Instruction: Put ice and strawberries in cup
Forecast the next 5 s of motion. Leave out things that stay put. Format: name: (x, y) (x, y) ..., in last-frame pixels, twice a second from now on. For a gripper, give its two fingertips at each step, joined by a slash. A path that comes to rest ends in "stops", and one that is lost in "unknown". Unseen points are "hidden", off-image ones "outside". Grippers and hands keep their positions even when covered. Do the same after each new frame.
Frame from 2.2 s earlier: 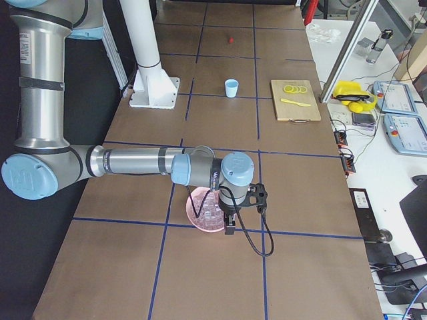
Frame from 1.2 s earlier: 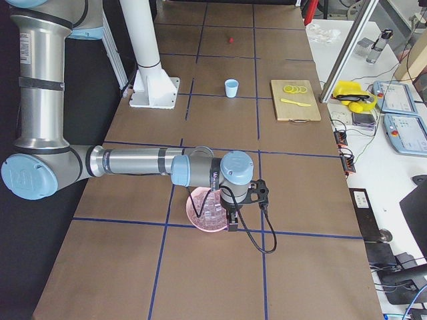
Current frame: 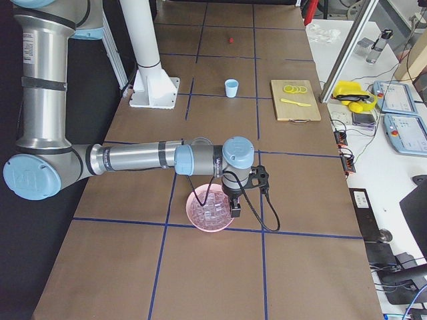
left gripper: (236, 217)/(234, 209) (221, 211)/(224, 204) (207, 204)/(214, 200) (199, 202)/(208, 199) (197, 203)/(207, 201) (197, 205)/(207, 202) (198, 206)/(207, 203) stops

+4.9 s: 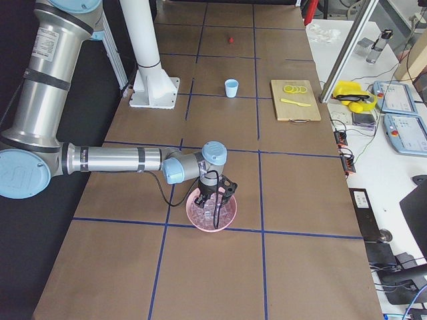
clear ice cube: (204, 206) (204, 206) (215, 182) (228, 155) (234, 125) (231, 91) hidden hidden hidden hidden hidden
left gripper: (200, 207)/(206, 205) (201, 207)/(206, 205) (212, 183)/(217, 181) (224, 156)/(230, 154) (231, 127)/(236, 124) (228, 93)/(233, 91) (227, 83)/(233, 81) (227, 82)/(233, 80) (231, 103)/(236, 100) (236, 130)/(239, 125) (234, 156)/(235, 150)

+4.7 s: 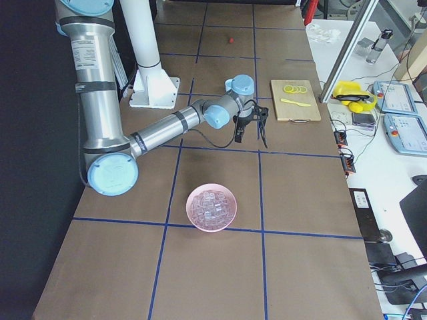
clear ice cube: (208, 215) (208, 215) (208, 215) (208, 215) (208, 215) (208, 215) (209, 215) (212, 211) (218, 186) (225, 142) (232, 97)
left gripper: (238, 142)/(240, 137) (230, 167)/(232, 161) (222, 192)/(223, 185) (215, 217)/(215, 209) (212, 219)/(213, 212) (211, 220)/(211, 213) (211, 218)/(211, 212) (213, 214)/(214, 208) (217, 189)/(219, 185) (224, 144)/(226, 140) (231, 99)/(234, 96)

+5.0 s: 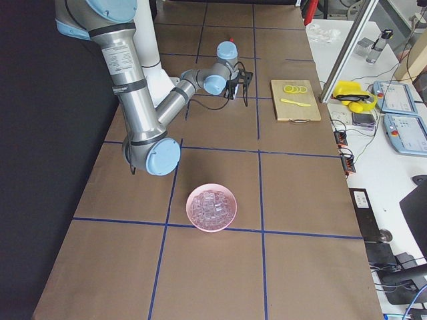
clear ice cube: (232, 97) (228, 84) hidden hidden hidden hidden hidden hidden hidden hidden hidden
left gripper: (231, 99)/(234, 96) (226, 85)/(231, 84) (225, 81)/(231, 80) (226, 91)/(232, 89) (227, 109)/(231, 105) (228, 127)/(230, 122) (227, 157)/(227, 152) (227, 188)/(224, 182) (226, 212)/(222, 205) (223, 213)/(219, 207) (221, 213)/(219, 208)

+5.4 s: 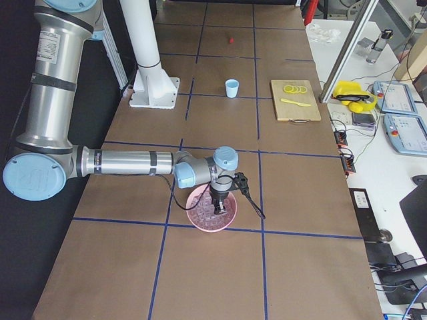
clear ice cube: (220, 211) (225, 179) (231, 147) (237, 115) (234, 103) (230, 92) (228, 83) hidden hidden hidden hidden
left gripper: (220, 213)/(218, 209) (225, 181)/(225, 177) (229, 149)/(232, 146) (233, 117)/(238, 114) (230, 104)/(236, 102) (227, 93)/(233, 91) (225, 85)/(231, 83) (228, 98)/(233, 95) (231, 110)/(235, 106) (234, 123)/(236, 119) (231, 147)/(232, 141)

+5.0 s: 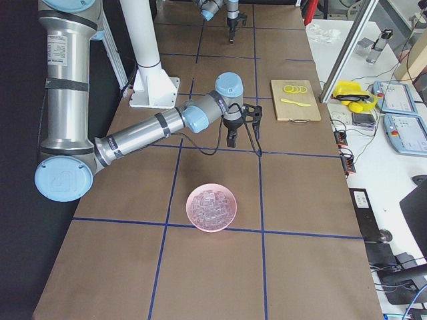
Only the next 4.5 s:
red strawberry: (231, 40) (231, 40) (231, 43) (233, 53) (234, 63) (235, 71) hidden hidden hidden hidden
left gripper: (231, 147)/(232, 141) (232, 146)/(233, 140) (233, 146)/(234, 140) (232, 147)/(234, 140) (232, 147)/(233, 141) (232, 149)/(233, 143) (233, 152)/(234, 146) (233, 155)/(234, 149) (236, 164)/(236, 158) (242, 190)/(242, 183)
right gripper: (231, 43)/(232, 39) (231, 42)/(232, 39) (232, 45)/(232, 42) (233, 55)/(233, 52) (234, 65)/(234, 62) (235, 71)/(235, 67) (234, 66)/(234, 63) (234, 62)/(234, 58) (236, 51)/(236, 48) (245, 22)/(245, 19)

